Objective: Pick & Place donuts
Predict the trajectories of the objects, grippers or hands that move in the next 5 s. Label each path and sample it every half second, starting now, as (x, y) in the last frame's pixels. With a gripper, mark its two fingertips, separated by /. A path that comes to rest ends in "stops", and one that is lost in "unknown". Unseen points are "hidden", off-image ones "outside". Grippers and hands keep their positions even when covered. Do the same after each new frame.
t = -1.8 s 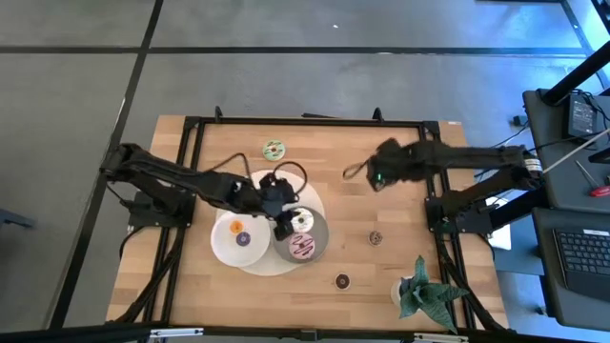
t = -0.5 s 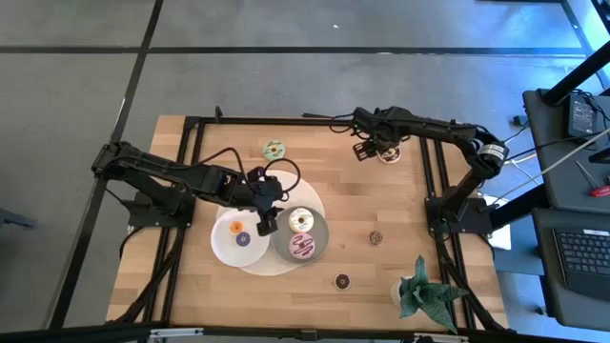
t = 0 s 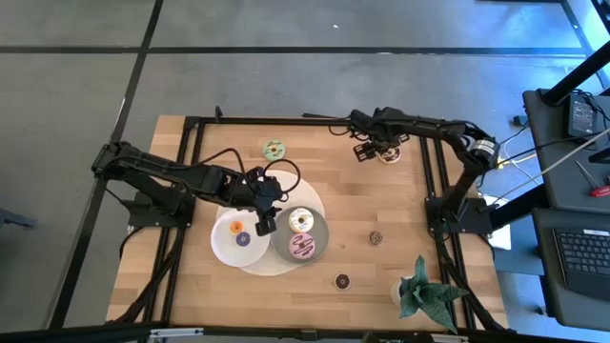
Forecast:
large chocolate donut with white drizzle: (388, 152) (388, 152) (389, 152) (389, 151) hidden (323, 212) (320, 228) (318, 231) stops
robot's left gripper: (279, 198)/(281, 209) (278, 198)/(281, 209) (278, 197)/(281, 208) (278, 197)/(281, 208) (279, 198)/(281, 208) (278, 198)/(282, 208) (280, 195)/(284, 205) (280, 195)/(284, 205) (280, 197)/(284, 207) (279, 195)/(285, 202) (276, 169)/(282, 176)
robot's right gripper: (374, 153)/(387, 148) (377, 160)/(388, 155) (383, 158)/(387, 155) (384, 155)/(387, 154) (367, 166)/(369, 164) (323, 222)/(324, 219) (320, 240)/(321, 237) (316, 243)/(319, 238) (316, 242)/(321, 232) (323, 229)/(328, 219) (340, 216)/(344, 206)

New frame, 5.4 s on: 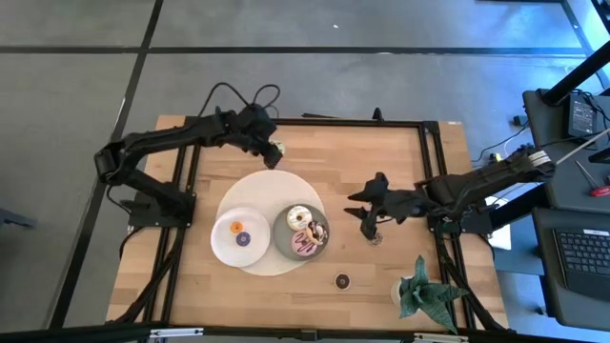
large green frosted donut: (274, 151) (274, 151) (274, 151) (274, 151) (277, 151) (293, 168) (297, 218) (293, 226) (290, 234) stops
robot's left gripper: (277, 150)/(282, 155) (261, 134)/(268, 137) (265, 149)/(271, 152) (266, 151)/(272, 154) (269, 150)/(270, 151) (290, 168)/(290, 168) (288, 221)/(288, 222) (285, 234)/(285, 234) (284, 235)/(285, 237) (281, 232)/(285, 236) (279, 226)/(283, 230)
robot's right gripper: (345, 210)/(348, 200) (346, 198)/(351, 190) (345, 194)/(351, 186) (345, 194)/(351, 186) (346, 195)/(351, 186) (349, 199)/(355, 191) (351, 205)/(355, 196) stops

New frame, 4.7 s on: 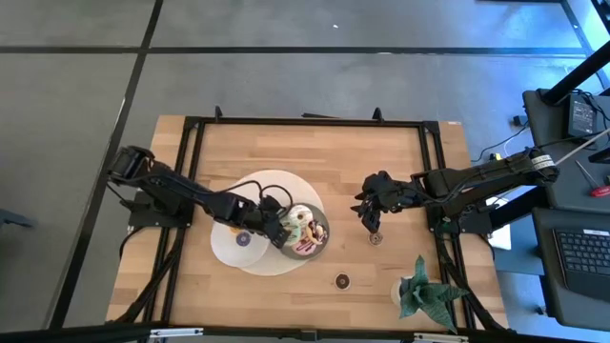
small brown sprinkled donut: (376, 237) (376, 237) (376, 237) hidden hidden hidden (335, 198) (326, 192) (313, 182) (311, 185) (310, 187)
robot's left gripper: (280, 227)/(285, 230) (279, 223)/(284, 227) (283, 212)/(287, 216) (283, 212)/(287, 216) (283, 212)/(287, 216) (283, 212)/(287, 216) (296, 209)/(300, 212) (307, 196)/(310, 201) (307, 186)/(311, 191) stops
robot's right gripper: (351, 208)/(355, 199) (356, 208)/(360, 199) (377, 227)/(382, 219) (380, 236)/(385, 228) (377, 239)/(383, 231) (380, 236)/(381, 234) (354, 217)/(355, 215) (320, 183)/(321, 182) (314, 181)/(315, 179) (310, 185)/(311, 184) (310, 191)/(311, 188)

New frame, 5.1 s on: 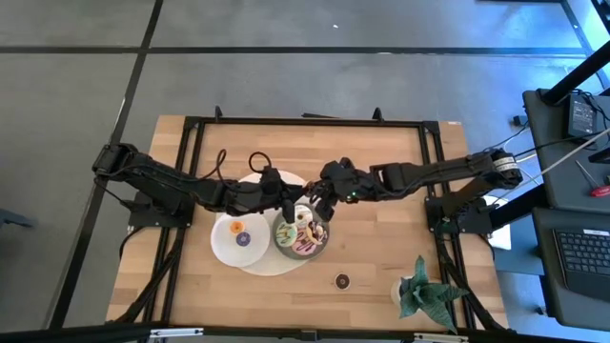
robot's left gripper: (308, 187)/(308, 187) (298, 205)/(299, 206) (245, 245)/(246, 246) (230, 246)/(230, 246) (229, 247)/(230, 247) (231, 253)/(232, 253) (231, 251)/(232, 253) (232, 250)/(233, 252) (229, 247)/(231, 253) (222, 239)/(226, 244) (245, 234)/(249, 239)
robot's right gripper: (310, 192)/(313, 187) (344, 182)/(350, 172) (347, 184)/(353, 174) (344, 186)/(351, 176) stops

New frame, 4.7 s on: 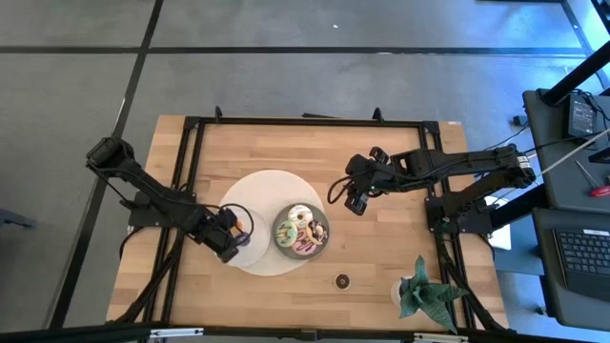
small dark chocolate donut: (342, 281) (342, 281) (342, 281) hidden hidden hidden hidden hidden (308, 213) (307, 210) (309, 205)
robot's left gripper: (223, 238)/(227, 243) (267, 233)/(271, 238) (284, 230)/(286, 235) (287, 243)/(290, 248) (294, 250)/(296, 255) (295, 252)/(297, 257) (298, 254)/(299, 259) (307, 241)/(308, 247) (312, 220)/(314, 225) (311, 206)/(317, 215) (311, 200)/(318, 210)
robot's right gripper: (345, 186)/(351, 175) (340, 204)/(345, 192) (345, 258)/(345, 245) (343, 284)/(342, 271) (341, 284)/(340, 272) (342, 281)/(341, 272) (346, 267)/(346, 267) (313, 230)/(313, 228) (309, 208)/(310, 207) (316, 200)/(316, 199) (320, 192)/(321, 191)

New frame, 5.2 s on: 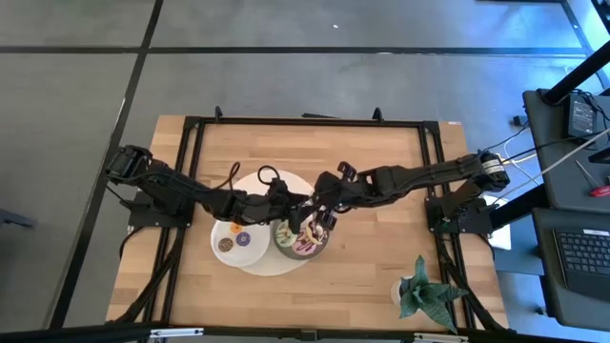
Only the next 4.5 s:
robot's left gripper: (311, 198)/(318, 207) (313, 202)/(319, 212) (313, 202)/(317, 207) (315, 204)/(316, 206) (305, 208)/(305, 208) (256, 229)/(256, 229) (252, 238)/(252, 238) (256, 237)/(256, 237) (259, 240)/(259, 241) (263, 241)/(263, 242)
robot's right gripper: (318, 196)/(319, 195) (316, 199)/(316, 197) (316, 202)/(316, 200) (315, 205)/(317, 201) (333, 198)/(337, 189) stops

